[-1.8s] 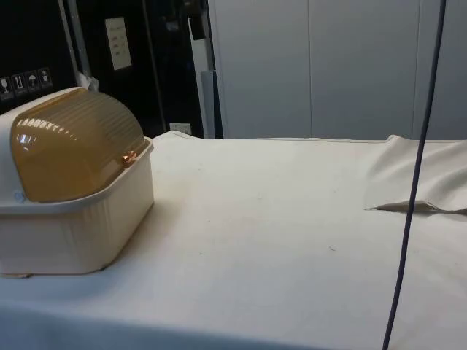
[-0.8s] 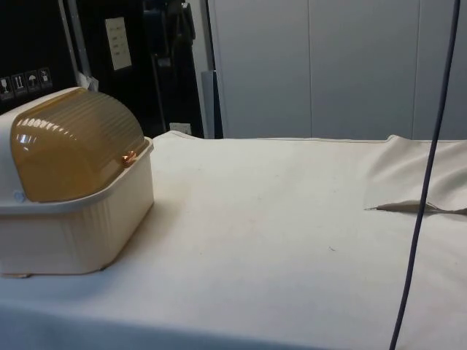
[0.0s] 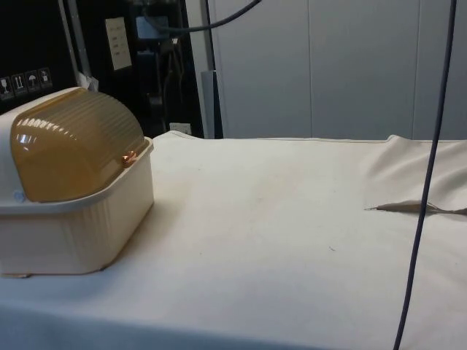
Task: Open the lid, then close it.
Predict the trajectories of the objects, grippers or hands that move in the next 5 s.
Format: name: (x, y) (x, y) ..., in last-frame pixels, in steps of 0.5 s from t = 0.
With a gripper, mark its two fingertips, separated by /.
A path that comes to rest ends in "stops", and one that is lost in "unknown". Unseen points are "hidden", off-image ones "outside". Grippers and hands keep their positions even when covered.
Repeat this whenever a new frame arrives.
black robot gripper: (156, 125)/(176, 107) (152, 136)/(170, 120) (151, 147)/(168, 129) (150, 157)/(167, 139) (148, 167)/(166, 148) (143, 168)/(161, 149) (139, 167)/(156, 149) (142, 164)/(151, 155) (143, 162)/(146, 159) (137, 165)/(140, 161) (134, 167)/(138, 163)

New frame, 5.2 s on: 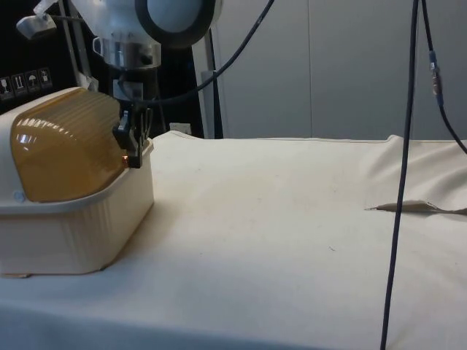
translucent amber lid: (74, 144) (74, 144) (69, 142) (59, 138) (52, 135) (46, 133) (43, 132) (40, 132) stops
black robot gripper: (134, 167)/(138, 163) (133, 166)/(136, 163) (128, 160)/(132, 156) (119, 147)/(123, 144) (112, 137)/(116, 134) (103, 126)/(107, 123) (88, 116)/(92, 114) (73, 107)/(78, 104) (60, 93)/(65, 91) (50, 75)/(55, 73) (40, 53)/(45, 51)

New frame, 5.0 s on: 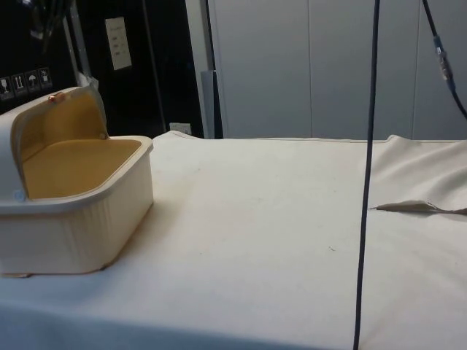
black robot gripper: (40, 53)/(45, 51) (36, 39)/(41, 37) (31, 42)/(47, 32) (26, 44)/(53, 26) (16, 57)/(53, 39) (20, 79)/(53, 63) (31, 82)/(40, 77) (36, 86)/(41, 83) (39, 90)/(45, 87) (40, 93)/(45, 91) (40, 96)/(45, 93)

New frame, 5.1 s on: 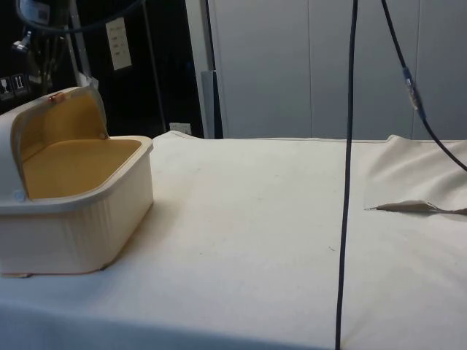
translucent amber lid: (39, 131) (39, 131) (39, 131) (43, 131) (49, 131) (55, 133) (62, 137) (74, 144) stops
black robot gripper: (40, 96)/(45, 94) (42, 98)/(47, 96) (47, 98)/(52, 96) (52, 99)/(57, 97) (65, 106)/(70, 104) (81, 114)/(87, 112) (98, 123)/(104, 121) (117, 141)/(123, 139) (136, 140)/(142, 137) (155, 137)/(160, 135) (170, 135)/(175, 133)

